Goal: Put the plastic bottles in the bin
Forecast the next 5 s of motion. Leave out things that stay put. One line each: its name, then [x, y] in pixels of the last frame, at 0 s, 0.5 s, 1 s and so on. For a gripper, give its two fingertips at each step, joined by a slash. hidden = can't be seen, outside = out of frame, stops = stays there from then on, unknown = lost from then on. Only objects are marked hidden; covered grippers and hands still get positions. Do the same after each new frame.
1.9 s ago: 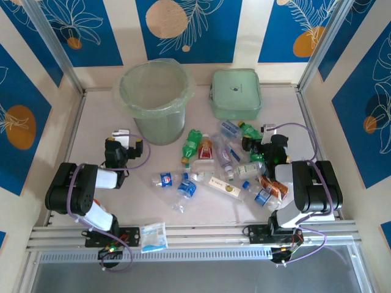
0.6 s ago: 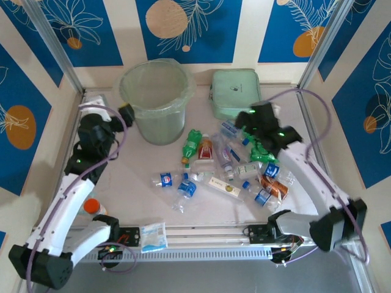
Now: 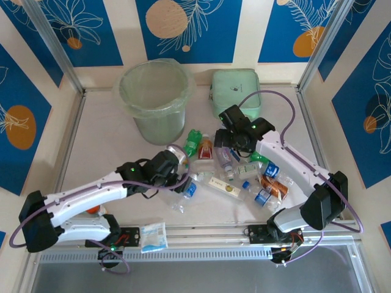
blue-label bottle with white cap: [185, 193] [185, 193] [186, 193] [188, 192] [193, 174] [174, 103] [157, 68] [159, 106] hidden hidden hidden
clear bottle with white and yellow label: [223, 187] [223, 187] [223, 187] [225, 187] [228, 190] [229, 190] [229, 190] [229, 190] [229, 190] [227, 194] [227, 195]
robot's left gripper: [167, 167]/[186, 179] [172, 183]/[188, 196] [174, 189]/[190, 202] [174, 195]/[186, 204] [179, 182]/[189, 190] [163, 112]/[178, 118] [150, 79]/[164, 80] [144, 82]/[166, 81] [157, 113]/[179, 118] [161, 136]/[180, 140] [162, 135]/[181, 138]
robot's right gripper: [222, 141]/[244, 144] [227, 141]/[248, 145] [229, 141]/[250, 145] [229, 141]/[250, 146] [232, 138]/[252, 144] [233, 137]/[253, 143] [224, 139]/[244, 144] [221, 164]/[243, 165] [223, 190]/[246, 187] [219, 198]/[239, 192] [222, 197]/[236, 193]

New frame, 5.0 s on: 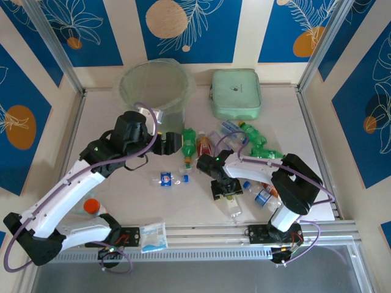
clear bottle with white and yellow label: [227, 195] [216, 170] [196, 129] [177, 88] [164, 95] [160, 110] stops
Pepsi bottle: [169, 179] [169, 179] [169, 179] [169, 179] [169, 179] [169, 179] [169, 179] [169, 182] [169, 186] [168, 185] [174, 162]
robot's left gripper: [162, 135]/[181, 138] [157, 133]/[177, 136] [151, 133]/[172, 136] [150, 139]/[171, 142] [150, 142]/[172, 145] [153, 155]/[175, 159] [158, 167]/[178, 172] [158, 174]/[178, 179] [158, 183]/[178, 190] [157, 186]/[172, 193] [162, 175]/[174, 181]
robot's right gripper: [222, 197]/[236, 193] [209, 170]/[222, 168] [186, 91]/[199, 91] [166, 72]/[179, 73] [160, 72]/[178, 73] [178, 89]/[198, 88] [220, 132]/[240, 134] [224, 141]/[244, 144] stops

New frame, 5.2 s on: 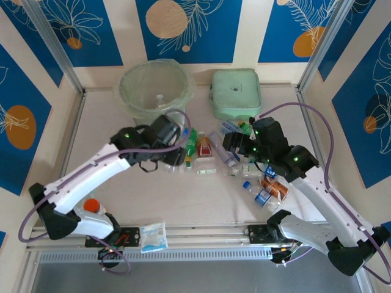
Pepsi bottle: [177, 151] [165, 84] [159, 79] hidden hidden hidden hidden hidden hidden hidden hidden
tall purple-tinted bottle: [223, 151] [223, 151] [223, 151] [223, 151] [223, 151] [223, 151] [221, 149] [220, 147] [216, 131] [206, 92] [175, 64]
robot's left gripper: [168, 151]/[181, 156] [157, 86]/[171, 88] [149, 76]/[166, 76] [140, 72]/[165, 71] [153, 124]/[175, 130] [162, 146]/[181, 148] [160, 148]/[179, 150] [159, 148]/[179, 150] [157, 148]/[177, 150] [155, 148]/[175, 150] [155, 151]/[175, 153]
robot's right gripper: [228, 140]/[246, 144] [230, 141]/[248, 146] [230, 146]/[248, 150] [230, 149]/[249, 153] [228, 149]/[249, 154] [223, 149]/[238, 151] [216, 148]/[231, 149] [217, 154]/[229, 154] [215, 149]/[226, 148] [199, 100]/[212, 100] [169, 74]/[181, 74]

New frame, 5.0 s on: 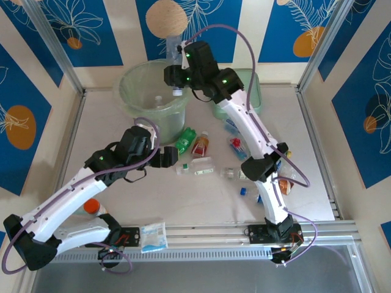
tall purple-tinted bottle: [175, 64] hidden hidden [145, 114] [145, 114] [145, 114] [145, 114] [145, 114] hidden hidden [145, 114]
amber bottle with red label: [200, 146] [200, 146] [200, 146] [200, 146] hidden [201, 146] [202, 145] [205, 142] [200, 101] hidden hidden
robot's left gripper: [155, 151]/[175, 153] [155, 152]/[175, 153] [160, 148]/[181, 151] [185, 153]/[204, 161] [199, 144]/[216, 151] [195, 145]/[212, 151] [195, 147]/[209, 153] [197, 149]/[209, 153] [203, 108]/[218, 112] [162, 78]/[176, 78] [151, 80]/[172, 79]
robot's right gripper: [169, 74]/[181, 73] [166, 76]/[183, 75] [178, 83]/[196, 83] [223, 120]/[242, 123] [245, 140]/[263, 146] [250, 147]/[267, 154] [249, 149]/[265, 156] [250, 149]/[266, 156] [254, 148]/[270, 155] [254, 149]/[269, 156] [256, 150]/[273, 159]

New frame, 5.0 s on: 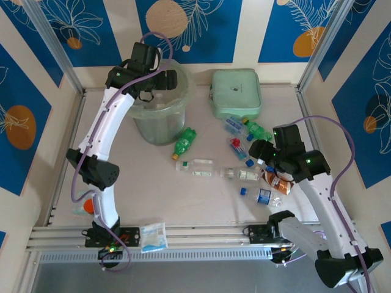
green bottle with yellow cap: [257, 131] [257, 131] [257, 131] [257, 131] [257, 131] [257, 129] [248, 118] [225, 96] [202, 74] [187, 75] [176, 92]
robot's left gripper: [151, 80]/[172, 79] [166, 101]/[187, 106] [176, 144]/[194, 148] [175, 145]/[193, 150] [174, 146]/[193, 150] [172, 142]/[191, 147] [171, 141]/[190, 146] [168, 139]/[187, 143] [168, 141]/[187, 145] [161, 147]/[181, 150] [159, 150]/[179, 154]
robot's right gripper: [256, 150]/[273, 159] [270, 143]/[286, 156] [261, 129]/[276, 137] [254, 127]/[269, 132] [250, 133]/[265, 137] [251, 137]/[263, 140] [252, 127]/[264, 131] [227, 102]/[240, 103] [198, 82]/[211, 82] [171, 74]/[185, 74] [165, 77]/[182, 78]

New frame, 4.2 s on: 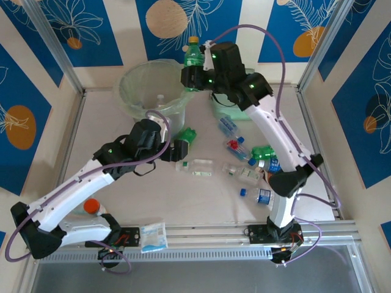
green bottle with yellow cap: [193, 65] [183, 81] [172, 98] [164, 112] stops
clear square bottle with green neck: [195, 167] [195, 167] [195, 167] [195, 167] [195, 167] [195, 167] [196, 166] [198, 165] [199, 163] [176, 99] [160, 86]
robot's left gripper: [166, 142]/[185, 146] [159, 148]/[179, 152] [162, 151]/[182, 156] [175, 154]/[194, 161] [193, 160]/[210, 174] [199, 157]/[211, 174] [196, 162]/[205, 177] [194, 167]/[201, 178] [196, 153]/[204, 165] [162, 78]/[179, 85] [150, 78]/[166, 81]
robot's right gripper: [184, 75]/[198, 76] [167, 78]/[183, 79] [170, 79]/[188, 79] [221, 104]/[238, 108] [240, 127]/[258, 134] [243, 132]/[261, 139] [246, 134]/[263, 142] [248, 135]/[264, 143] [249, 135]/[265, 143] [248, 135]/[264, 143] [245, 137]/[260, 144]

